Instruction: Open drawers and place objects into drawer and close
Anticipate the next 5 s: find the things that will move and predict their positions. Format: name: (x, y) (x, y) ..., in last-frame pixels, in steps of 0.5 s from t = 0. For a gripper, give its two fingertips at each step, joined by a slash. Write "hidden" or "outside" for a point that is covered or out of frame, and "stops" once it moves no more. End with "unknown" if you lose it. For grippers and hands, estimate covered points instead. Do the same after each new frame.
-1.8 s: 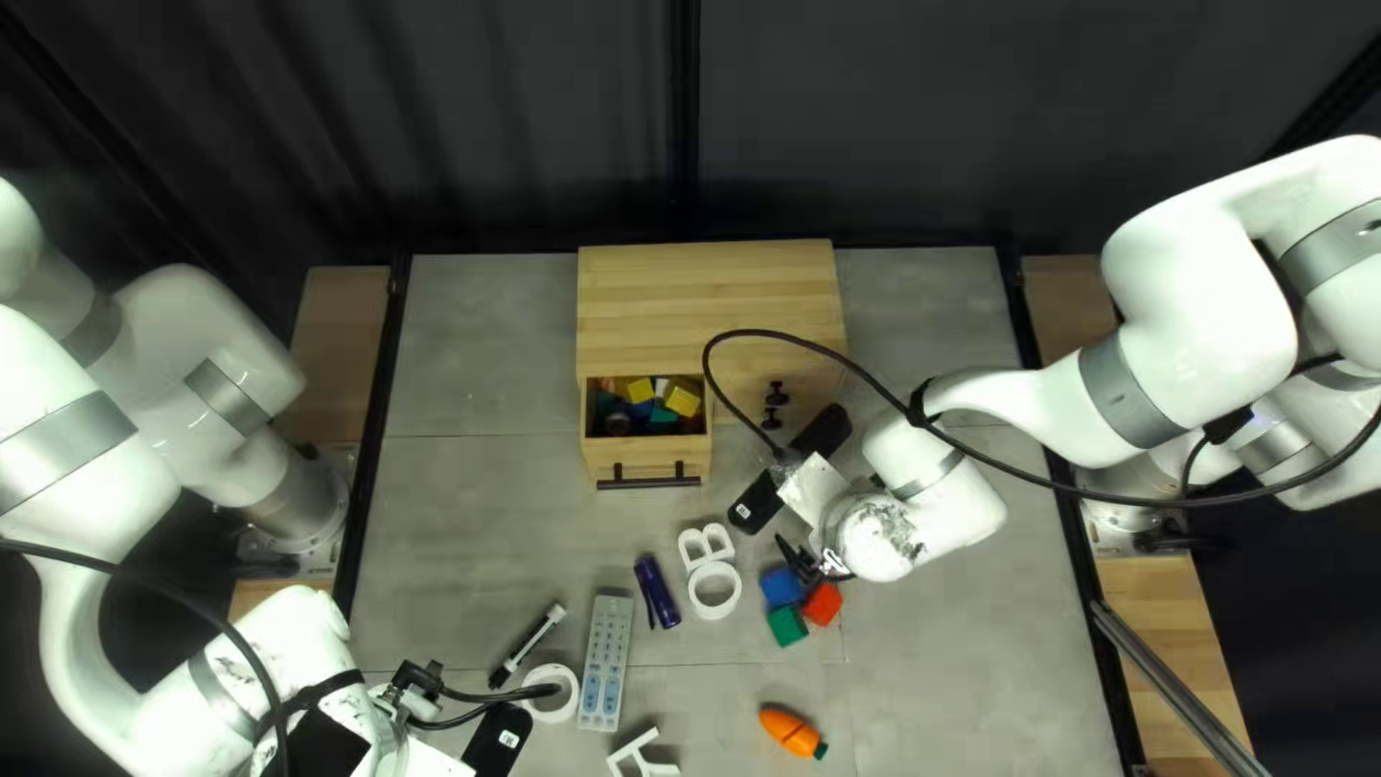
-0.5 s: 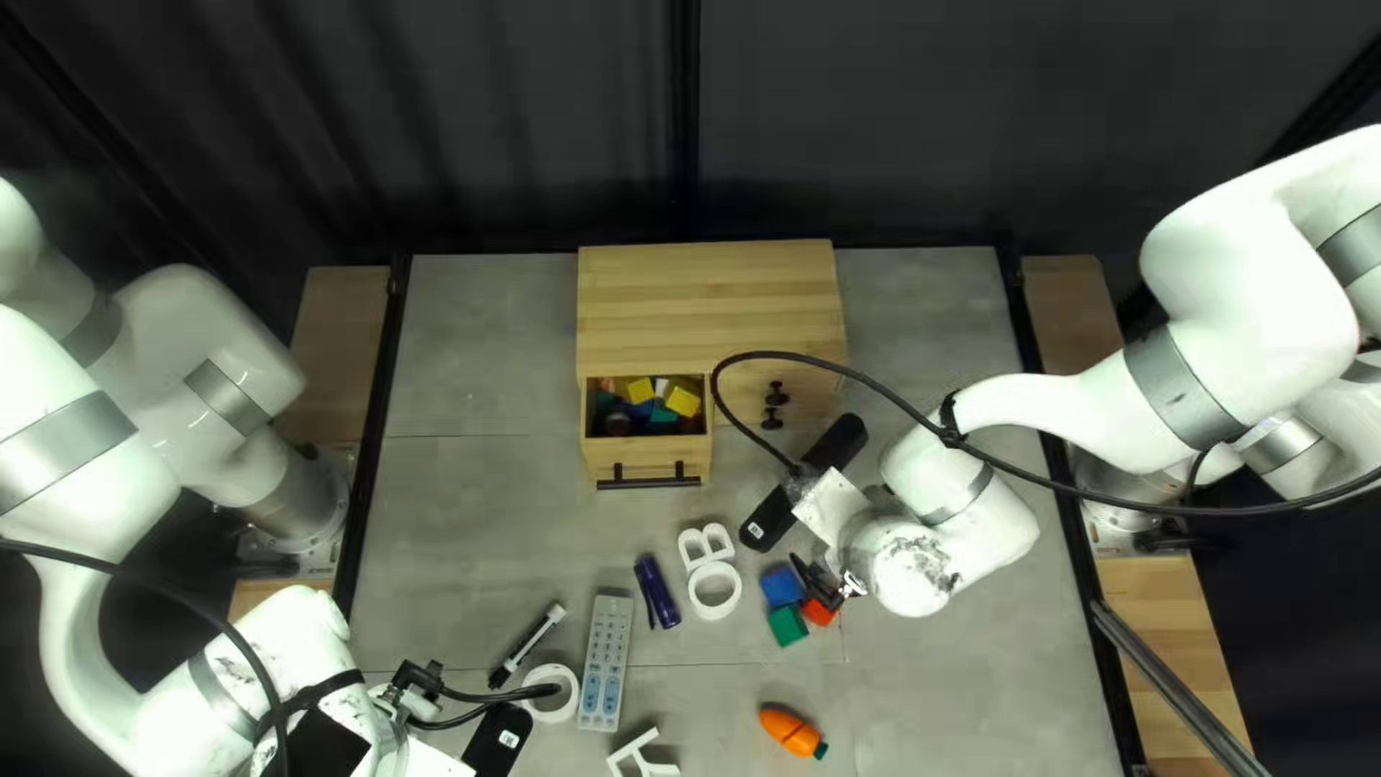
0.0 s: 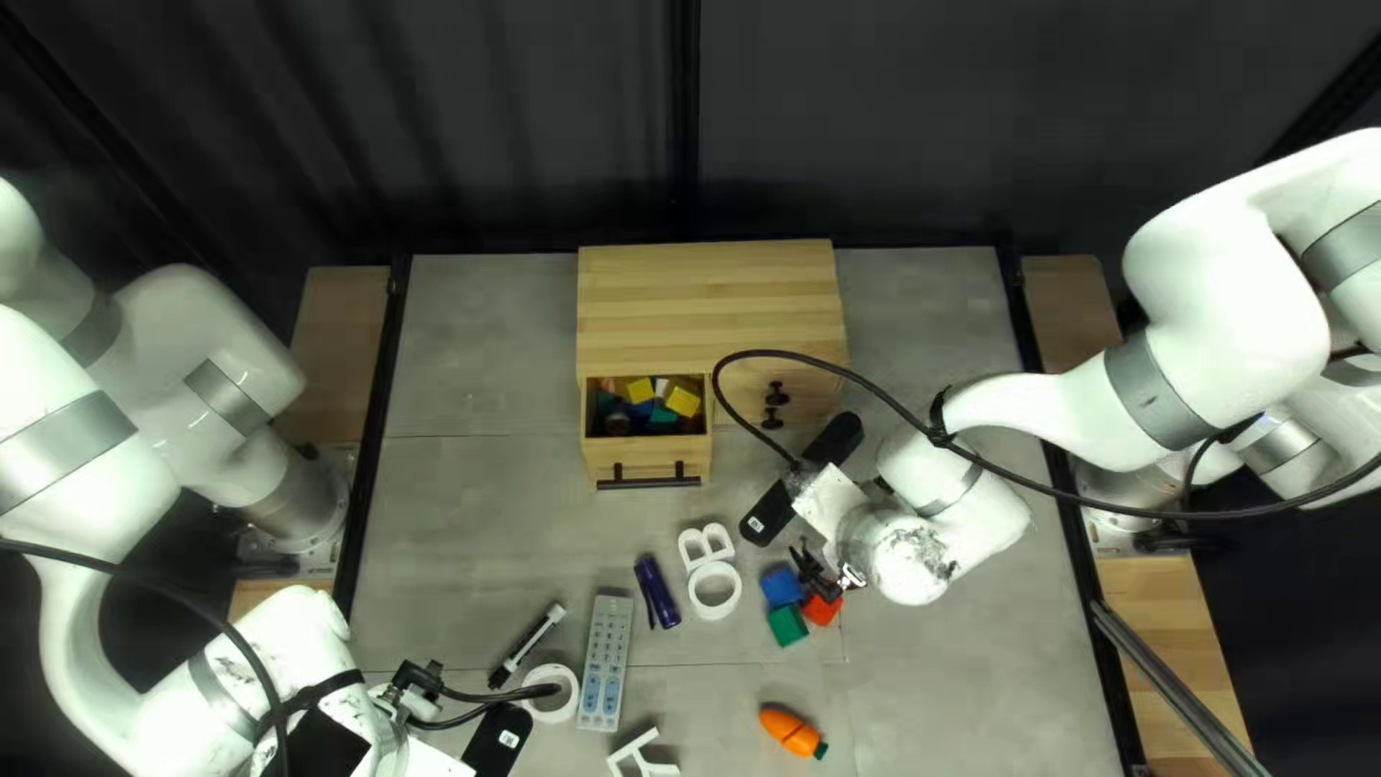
right gripper: (803, 533)/(848, 488) (801, 531)/(846, 486) (814, 522)/(839, 494) (783, 480)/(809, 452) (753, 438)/(779, 410) (702, 432)/(731, 400) (675, 432)/(708, 396) (696, 450)/(717, 404) (747, 481)/(748, 419) (761, 487)/(758, 421) (751, 489)/(783, 486)

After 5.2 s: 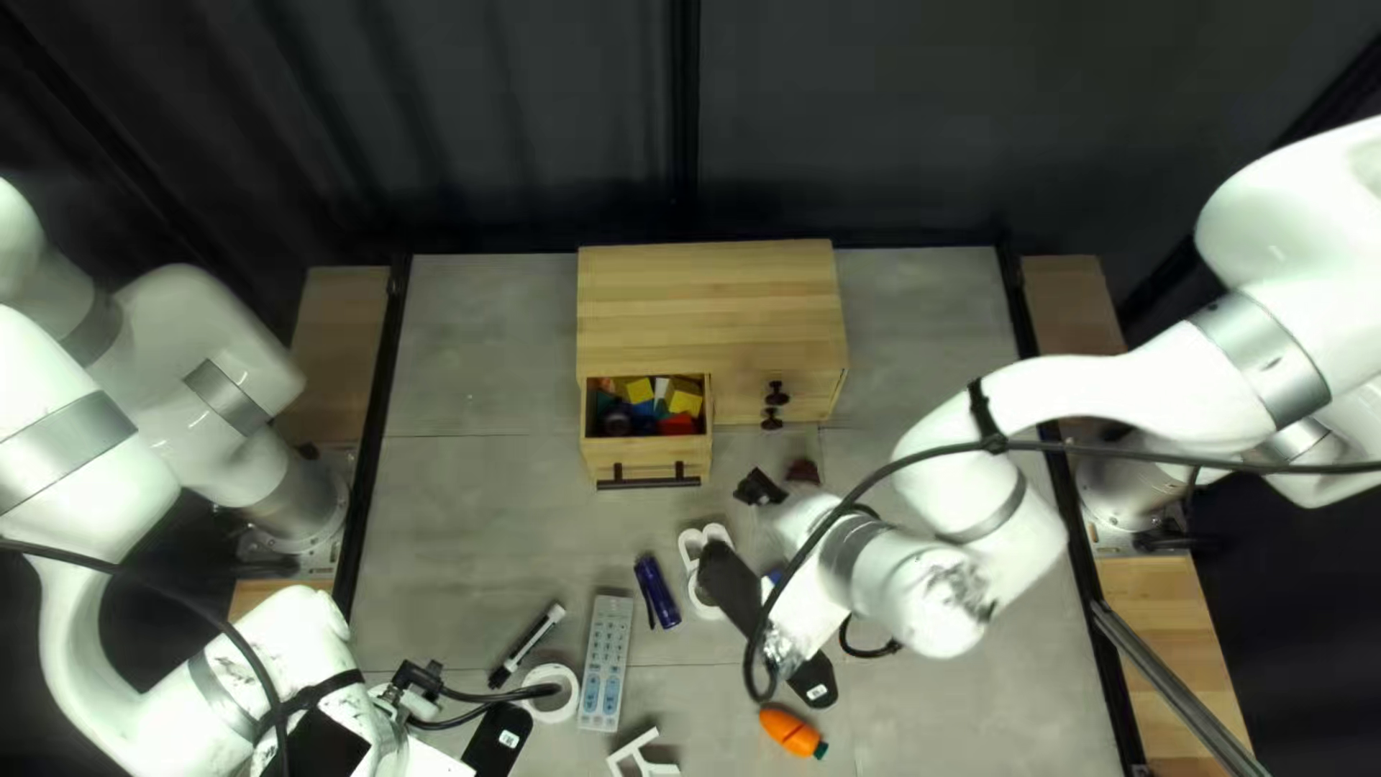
right gripper: (742, 490)/(798, 527) (739, 486)/(797, 518) (751, 483)/(811, 511) (753, 479)/(816, 503) (751, 477)/(816, 499) (760, 477)/(814, 497) (771, 477)/(808, 493) (744, 428)/(770, 454) (708, 378)/(725, 413) (667, 359)/(687, 401) (665, 378)/(694, 438)

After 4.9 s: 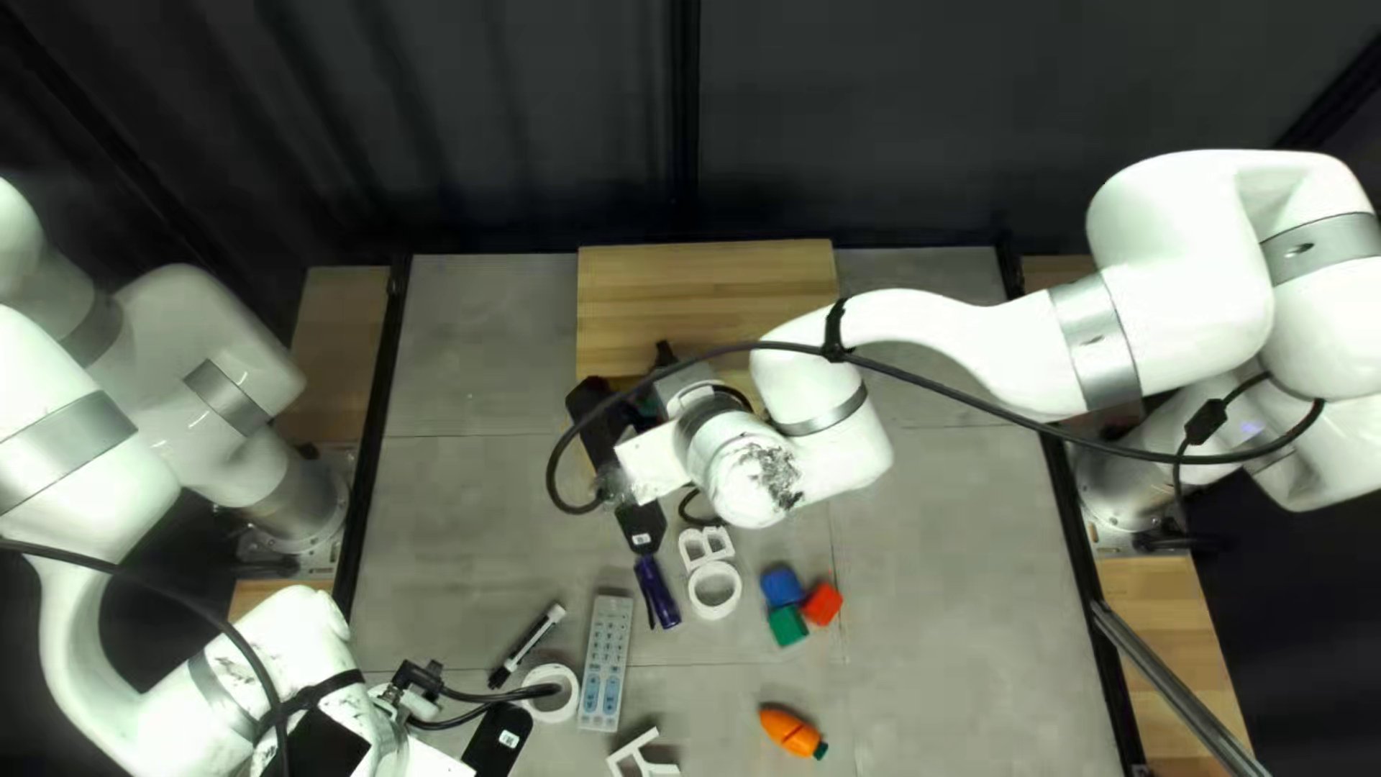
orange-red cube: (822, 604) hidden hidden (822, 604) (822, 604) (822, 604) hidden hidden hidden (766, 522) (703, 450)
right gripper: (652, 363)/(680, 423) (708, 426)/(740, 485) (764, 489)/(800, 547) (802, 549)/(841, 606) (811, 554)/(848, 612) (811, 554)/(848, 613) (805, 563)/(841, 620) (808, 582)/(834, 622) (813, 578)/(836, 614) (772, 508)/(786, 547) (705, 425)/(716, 464)

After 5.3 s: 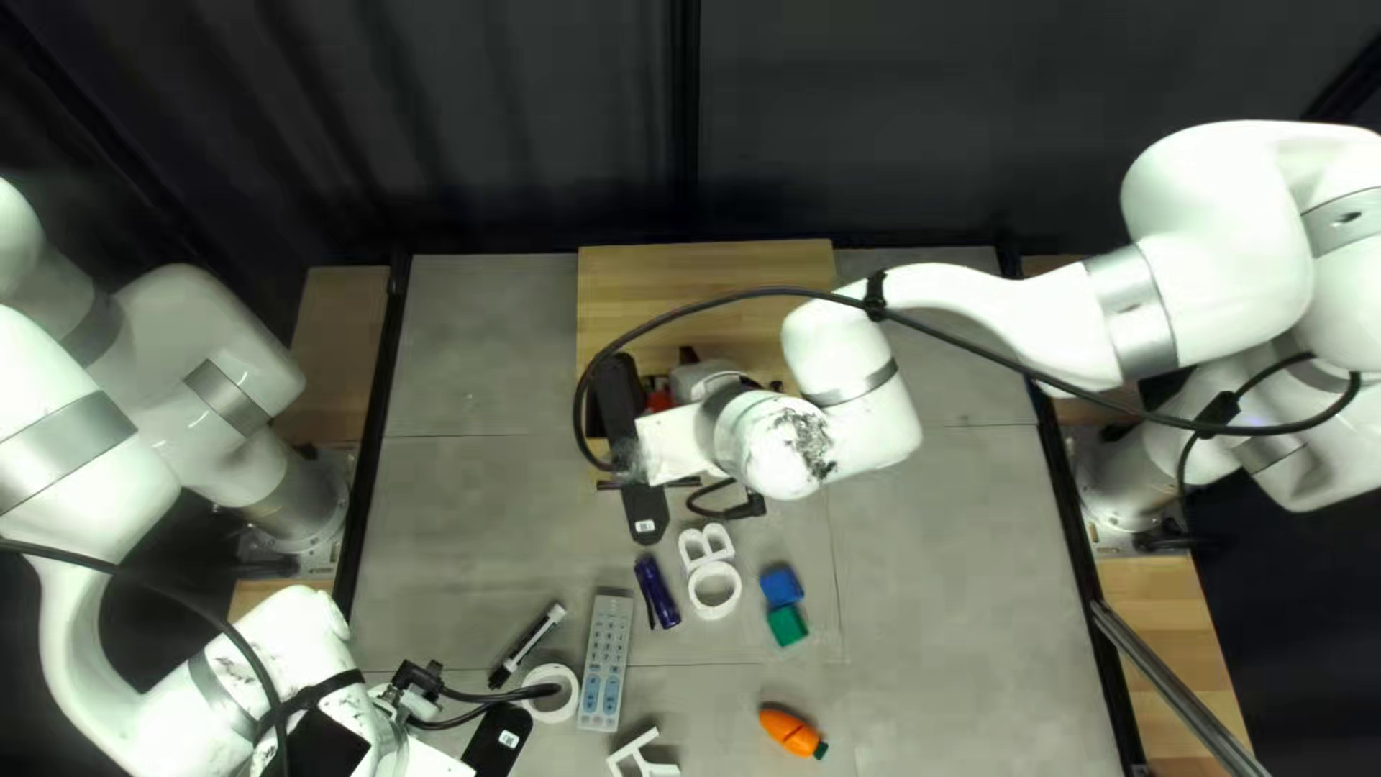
right gripper: (667, 378)/(675, 417) (683, 405)/(702, 467) (721, 498)/(761, 549) (737, 572)/(798, 598) (739, 611)/(808, 614) (739, 651)/(810, 639) (732, 662)/(803, 645) (731, 657)/(802, 640) (730, 656)/(802, 639) (729, 655)/(801, 638) (740, 645)/(802, 629)

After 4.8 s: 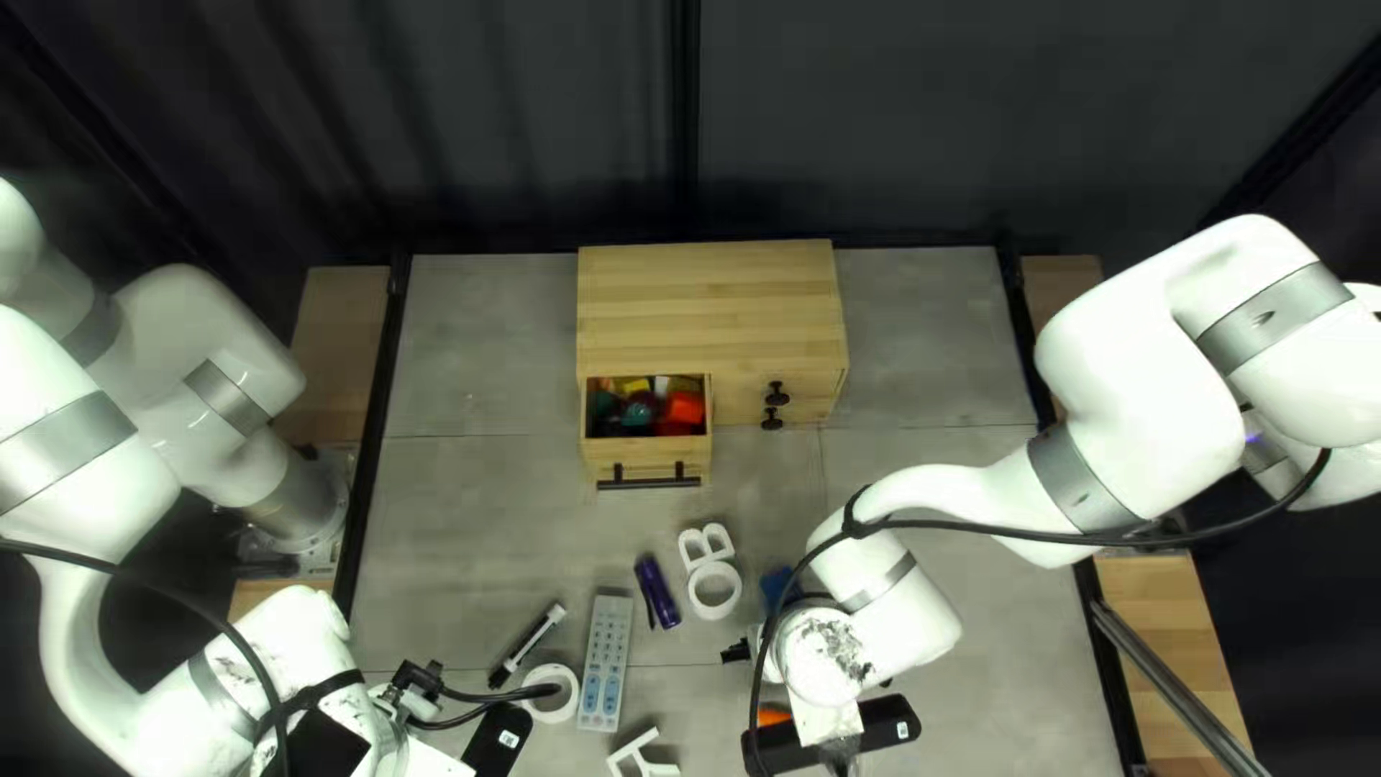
right gripper: (729, 652)/(801, 635) (751, 637)/(804, 624) (758, 628)/(803, 618) (742, 577)/(784, 575) (710, 504)/(751, 512) (658, 429)/(697, 442) (624, 396)/(674, 418) (642, 426)/(705, 452) (707, 587)/(776, 583) (734, 637)/(803, 615) (737, 635)/(803, 607)

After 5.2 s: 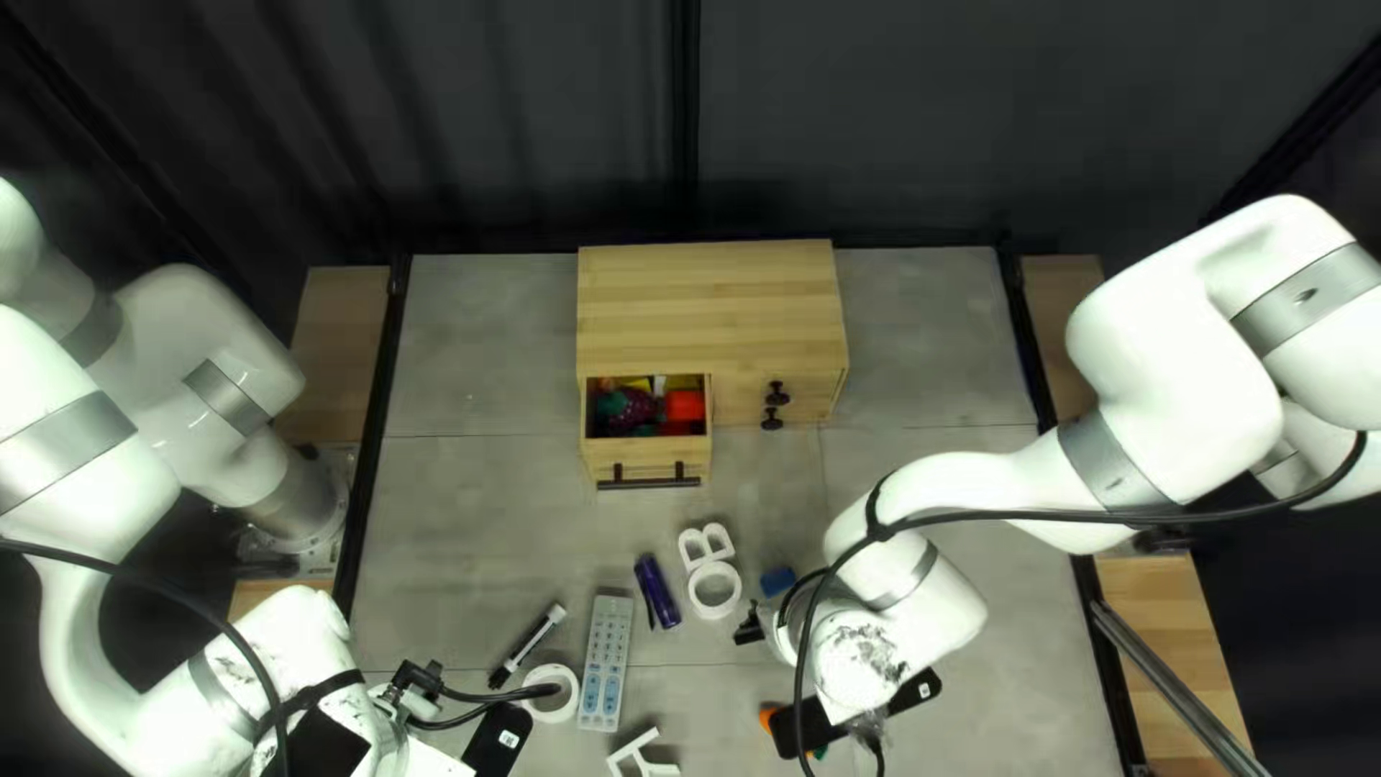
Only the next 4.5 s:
blue cube: (781, 585) (781, 585) (781, 585) (781, 585) hidden hidden hidden hidden (654, 421) (654, 421)
right gripper: (736, 635)/(803, 607) (736, 625)/(801, 597) (745, 611)/(801, 587) (742, 572)/(785, 557) (707, 509)/(749, 504) (673, 446)/(714, 451) (648, 407)/(695, 420) (638, 406)/(700, 424) (688, 584)/(757, 589) (753, 726)/(828, 704)

